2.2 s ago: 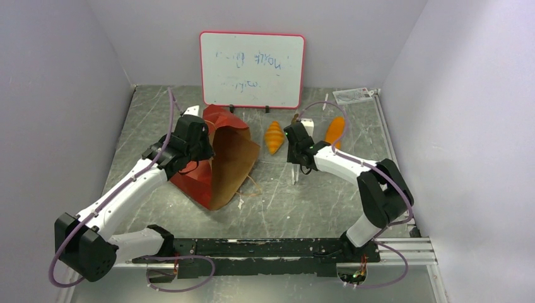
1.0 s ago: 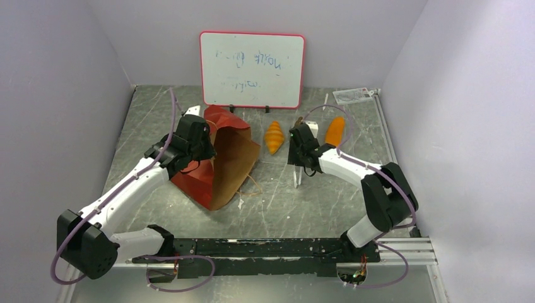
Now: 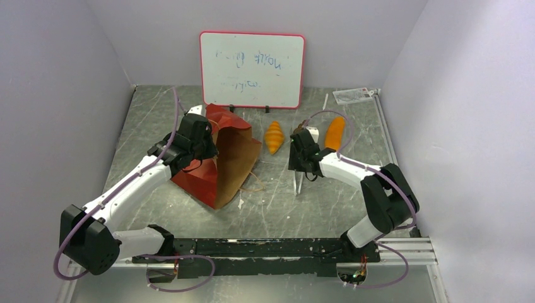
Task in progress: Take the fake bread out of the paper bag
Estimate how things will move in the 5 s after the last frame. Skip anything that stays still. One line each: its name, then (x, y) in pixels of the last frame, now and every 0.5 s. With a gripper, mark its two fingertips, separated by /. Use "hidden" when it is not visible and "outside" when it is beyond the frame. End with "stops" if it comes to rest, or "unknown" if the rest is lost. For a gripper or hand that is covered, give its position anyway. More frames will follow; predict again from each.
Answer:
white-handled tongs: (298, 166) (296, 174) (294, 183) (294, 183) (294, 175) (296, 172) (297, 179) (295, 186) (290, 190) (289, 190) (281, 186)
robot's right gripper: (292, 165)/(305, 166) (292, 173)/(303, 174) (290, 182)/(301, 183) (290, 188)/(300, 188) (289, 169)/(299, 170) (290, 175)/(302, 176) (292, 180)/(305, 182) (291, 186)/(301, 187) (289, 192)/(297, 192) (289, 191)/(296, 190) (282, 187)/(289, 185)

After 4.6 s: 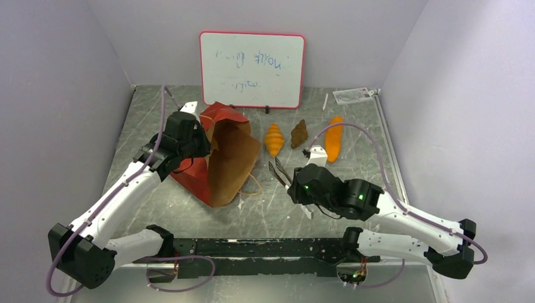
white-handled tongs: (290, 188) (278, 185) (251, 184) (239, 178) (241, 174) (239, 173) (235, 174) (233, 174) (233, 175) (240, 174) (252, 175)
robot's left gripper: (211, 145)/(212, 145) (212, 148)/(212, 148) (214, 151)/(214, 151) (214, 154)/(214, 154) (216, 156)/(216, 156) (218, 157)/(218, 157) (218, 158)/(219, 158) (219, 160)/(220, 160) (218, 160)/(219, 160) (211, 154)/(211, 154) (213, 145)/(213, 145)
robot's right gripper: (290, 190)/(297, 189) (278, 187)/(285, 186) (251, 188)/(257, 186) (243, 181)/(249, 181) (243, 174)/(250, 176) (240, 174)/(247, 177) (237, 174)/(243, 177) (234, 176)/(239, 179) (235, 176)/(236, 177) (242, 176)/(243, 177) (254, 178)/(255, 179)

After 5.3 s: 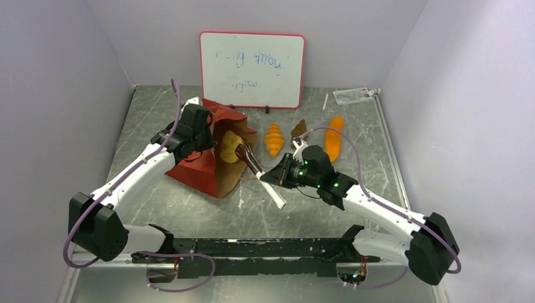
white-handled tongs: (260, 176) (277, 168) (298, 154) (315, 151) (320, 153) (320, 150) (323, 151) (325, 154) (325, 155) stops
speckled yellow bread slice: (232, 146) (251, 134) (282, 115) (311, 117) (322, 124) (320, 125) (321, 127) stops
robot's right gripper: (263, 178)/(264, 179) (279, 172)/(280, 173) (299, 156)/(301, 157) (315, 156)/(318, 157) (323, 156)/(325, 158) (320, 152)/(322, 153) (324, 153)/(326, 155) (324, 155)/(329, 159) (326, 155)/(331, 160) (325, 158)/(331, 164) (326, 161)/(332, 166)

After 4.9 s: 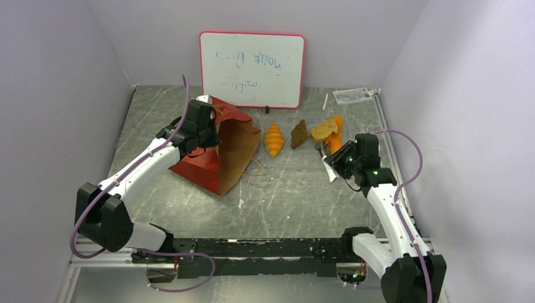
red paper bag: (215, 147) (215, 147) (218, 147) (222, 146) stops
white-handled tongs: (325, 158) (325, 160) (315, 154) (280, 168) (257, 173) (248, 172) (241, 171) (237, 169) stops
robot's right gripper: (326, 160)/(332, 165) (327, 161)/(331, 165) (316, 152)/(320, 155) (280, 170)/(284, 172) (256, 175)/(261, 176) (244, 175)/(250, 177) (239, 171)/(244, 175) (239, 168)/(244, 173) (236, 167)/(240, 172) stops

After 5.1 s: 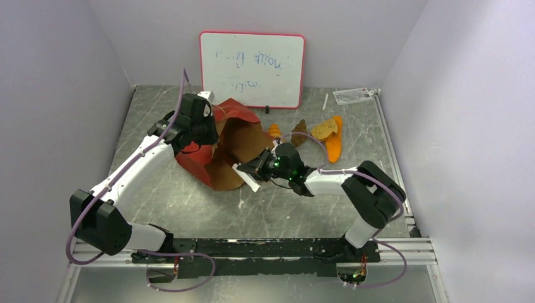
red paper bag: (223, 145) (214, 142) (200, 141) (202, 141) (211, 141) stops
white-handled tongs: (237, 167) (255, 167) (275, 168) (298, 160) (320, 146) (317, 148) (321, 145) (316, 146) (317, 146) (320, 149) (322, 151)
orange-crusted bread slice: hidden (237, 137) (255, 136) (287, 128) (320, 119) (317, 121) (321, 120) (316, 121) stops
robot's left gripper: (219, 138)/(219, 138) (211, 137)/(211, 137) stops
robot's right gripper: (240, 169)/(240, 170) (257, 168)/(258, 169) (279, 173)/(280, 174) (299, 163)/(300, 164) (321, 146)/(322, 148) (317, 148)/(318, 150) (321, 146)/(322, 147) (317, 147)/(318, 149) (318, 145)/(320, 151) (319, 149)/(322, 155) (322, 153)/(325, 158)

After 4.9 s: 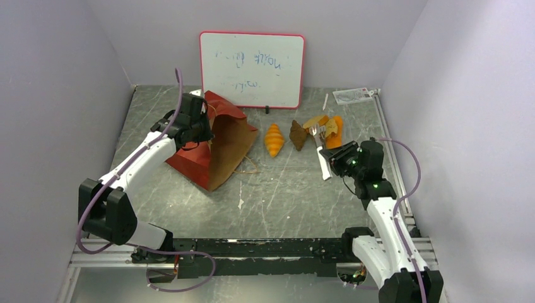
white-handled tongs: (322, 151) (321, 151) (295, 155) (259, 167) (242, 169) (231, 169) (228, 165) (225, 164) (222, 162) (230, 167) (242, 169)
robot's right gripper: (322, 152)/(324, 157) (321, 153)/(324, 157) (292, 157)/(296, 160) (259, 169)/(263, 171) (240, 172)/(245, 175) (232, 171)/(237, 174) (231, 166)/(236, 170) (227, 164)/(232, 168) (225, 164)/(226, 165) (234, 169)/(235, 169) (247, 172)/(248, 173)

